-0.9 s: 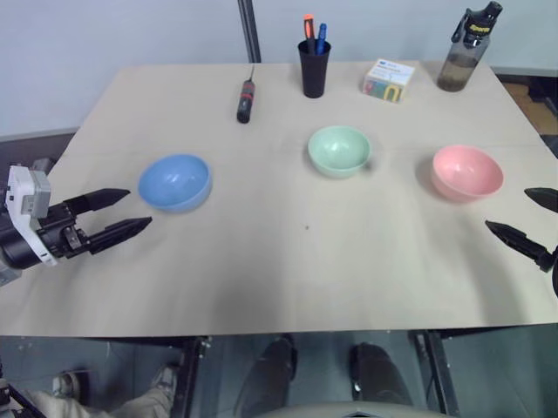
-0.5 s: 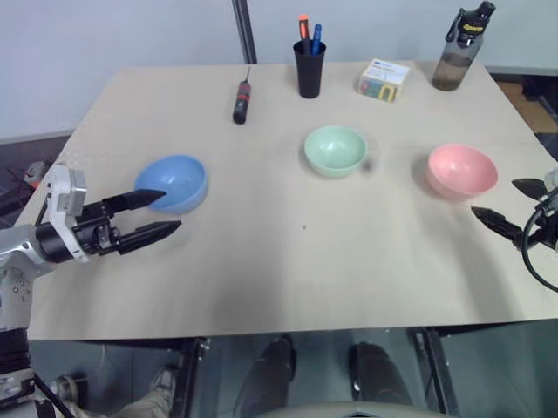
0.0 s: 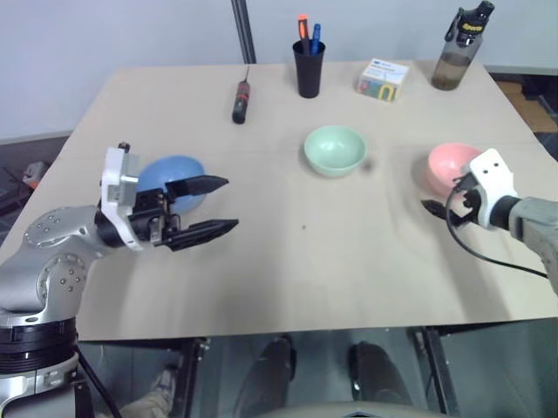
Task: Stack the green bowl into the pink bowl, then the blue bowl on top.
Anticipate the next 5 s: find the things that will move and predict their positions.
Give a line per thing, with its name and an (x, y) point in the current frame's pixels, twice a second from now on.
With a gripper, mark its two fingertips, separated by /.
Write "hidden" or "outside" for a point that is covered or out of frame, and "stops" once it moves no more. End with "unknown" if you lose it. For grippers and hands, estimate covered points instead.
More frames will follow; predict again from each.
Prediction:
pink bowl: (461, 171) (452, 167) (399, 188) (357, 204) (364, 206) (358, 204) (359, 204) (360, 203) stops
green bowl: (335, 151) (327, 151) (327, 151) (327, 151) (336, 151) (328, 150) (327, 147) (334, 145) (360, 173) (363, 190) (365, 202)
left gripper: (229, 181)/(239, 221) (235, 181)/(250, 219) (231, 182)/(249, 216) (228, 180)/(249, 212) (238, 146)/(264, 183) (305, 150)/(309, 184) (320, 162)/(321, 181) (328, 168)/(329, 179) (324, 185)/(329, 200) (252, 163)/(266, 184) (201, 163)/(220, 185)
right gripper: (452, 179)/(420, 201) (433, 178)/(419, 185) (383, 187)/(368, 210) (347, 178)/(328, 213) (364, 152)/(338, 187) (428, 173)/(388, 199) (445, 175)/(398, 199) (454, 188)/(407, 212) (466, 222)/(422, 251) (421, 200)/(385, 241) (373, 183)/(349, 233)

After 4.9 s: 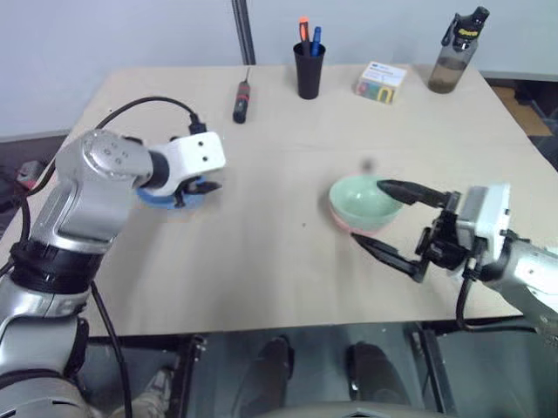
blue bowl: (170, 181) (166, 184) (162, 187) (160, 188) (160, 187) (205, 164) (340, 146) (368, 153) (364, 166) (364, 176) (358, 185)
left gripper: (202, 162)/(222, 185) (194, 166)/(210, 184) (185, 169)/(198, 183) (181, 180)/(192, 194) (181, 197)/(190, 212) (223, 182)/(231, 195) (332, 174)/(339, 187) (352, 180)/(359, 193) (347, 190)/(353, 203) (356, 181)/(353, 200) (348, 167)/(343, 192)
right gripper: (376, 183)/(350, 233) (363, 184)/(341, 233) (350, 186)/(332, 233) (345, 185)/(328, 232) (344, 184)/(327, 231) (353, 183)/(334, 228) (425, 201)/(391, 236) (447, 199)/(406, 234) (452, 191)/(408, 229) (438, 189)/(396, 228) (434, 195)/(394, 233)

